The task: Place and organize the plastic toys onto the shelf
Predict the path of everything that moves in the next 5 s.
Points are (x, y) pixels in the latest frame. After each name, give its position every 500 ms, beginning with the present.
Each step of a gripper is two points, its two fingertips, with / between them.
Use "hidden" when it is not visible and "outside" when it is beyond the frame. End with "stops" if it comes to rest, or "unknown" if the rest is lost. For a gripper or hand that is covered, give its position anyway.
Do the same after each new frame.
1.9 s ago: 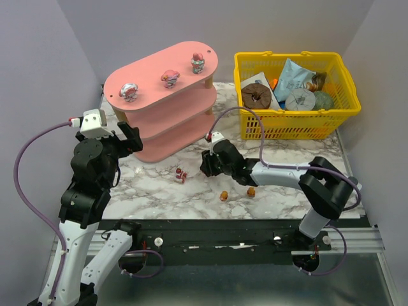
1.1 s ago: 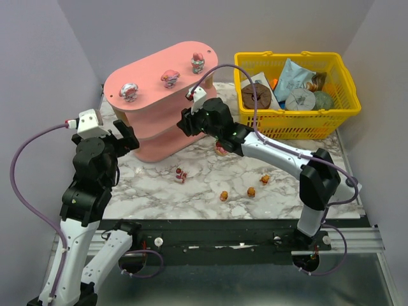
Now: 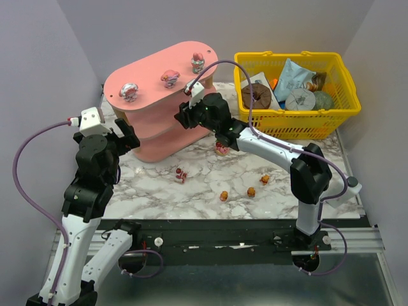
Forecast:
robot's right gripper: (174, 117)/(181, 111) (173, 115)/(180, 110) (172, 114)/(181, 107) (172, 115)/(184, 107) (172, 118)/(188, 108) (179, 131)/(193, 118) (180, 189)/(187, 172) (177, 189)/(184, 174) (176, 184)/(183, 172) (178, 187)/(185, 176) (177, 190)/(182, 181)

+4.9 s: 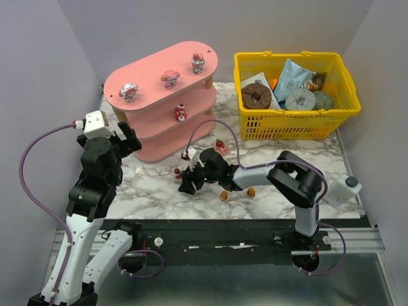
red and white cake slice toy: (180, 175) (179, 175) (179, 175) (179, 171) (179, 167) (170, 151) (159, 133) (150, 127) (148, 126) stops
robot's left gripper: (107, 137)/(132, 129) (107, 138)/(132, 130) (107, 138)/(132, 130) (107, 138)/(132, 130) (107, 138)/(132, 130) (104, 139)/(129, 130) (95, 142)/(120, 130) (92, 144)/(116, 131) stops
robot's right gripper: (178, 191)/(184, 181) (177, 191)/(183, 182) (177, 185)/(186, 170) (175, 183)/(183, 169) (177, 180)/(182, 172) (169, 160)/(176, 152) (154, 136)/(163, 130) (147, 135)/(157, 130) (144, 134)/(155, 129) (142, 134)/(155, 128) (139, 136)/(157, 128)

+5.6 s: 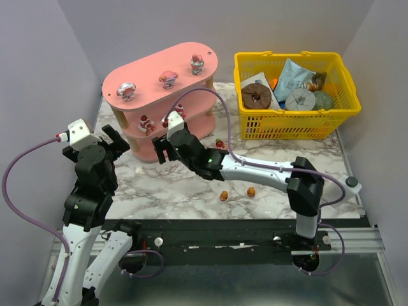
pink strawberry donut toy: (221, 148) hidden hidden hidden hidden (217, 143) (218, 134) (212, 107) (204, 102) (202, 100) (201, 99)
robot's right gripper: (155, 149)/(173, 139) (205, 157)/(223, 151) (214, 157)/(231, 150) (214, 155)/(228, 150) (215, 153)/(225, 149) (215, 152)/(225, 148) (214, 139)/(224, 135) (207, 114)/(219, 110) (198, 107)/(209, 103) stops

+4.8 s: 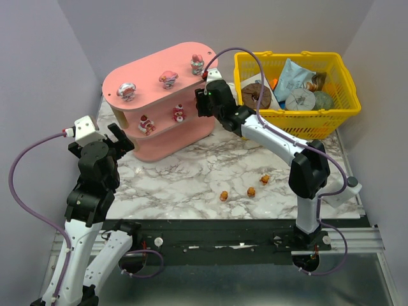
robot's left gripper: (97, 142)/(122, 131) (97, 142)/(122, 131) (97, 142)/(122, 131) (97, 142)/(122, 131) (98, 142)/(122, 131) (105, 143)/(129, 132) (112, 147)/(135, 138) stops
robot's right gripper: (198, 106)/(209, 103) (198, 106)/(209, 103) (197, 106)/(210, 103) (197, 109)/(213, 105) (204, 122)/(221, 116) (205, 179)/(223, 176) (216, 193)/(235, 194) (217, 191)/(230, 193) (220, 193)/(224, 194) (203, 178)/(207, 177) (195, 179)/(202, 174)

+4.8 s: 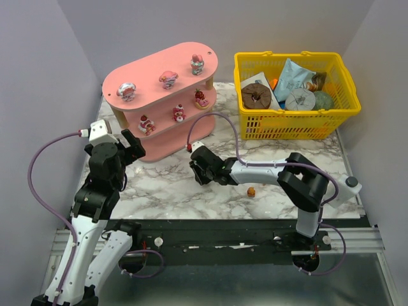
robot's right gripper: (198, 178)/(202, 175) (193, 181)/(205, 171) (191, 181)/(205, 174) (197, 179)/(205, 176) (196, 176)/(201, 173) (187, 150)/(192, 148) (182, 144)/(187, 142) (180, 144)/(185, 141) (181, 144)/(186, 141) (182, 145)/(187, 143) (179, 140)/(184, 138)

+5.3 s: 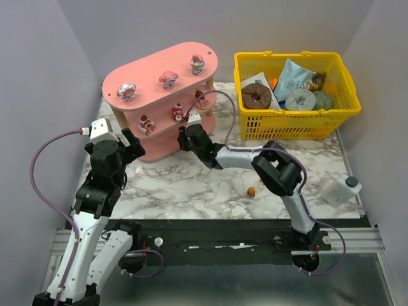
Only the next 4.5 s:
robot's left gripper: (114, 147)/(137, 139) (113, 147)/(136, 138) (113, 147)/(136, 138) (113, 147)/(136, 138) (113, 147)/(136, 139) (115, 147)/(138, 139) (151, 154)/(172, 150) (182, 164)/(201, 170) (181, 171)/(196, 177) (179, 170)/(193, 173)
robot's right gripper: (178, 139)/(184, 138) (178, 140)/(185, 139) (180, 143)/(186, 142) (180, 145)/(187, 143) (178, 144)/(186, 143) (184, 154)/(196, 152) (198, 159)/(210, 159) (225, 168)/(238, 170) (231, 171)/(244, 173) (232, 172)/(244, 174)

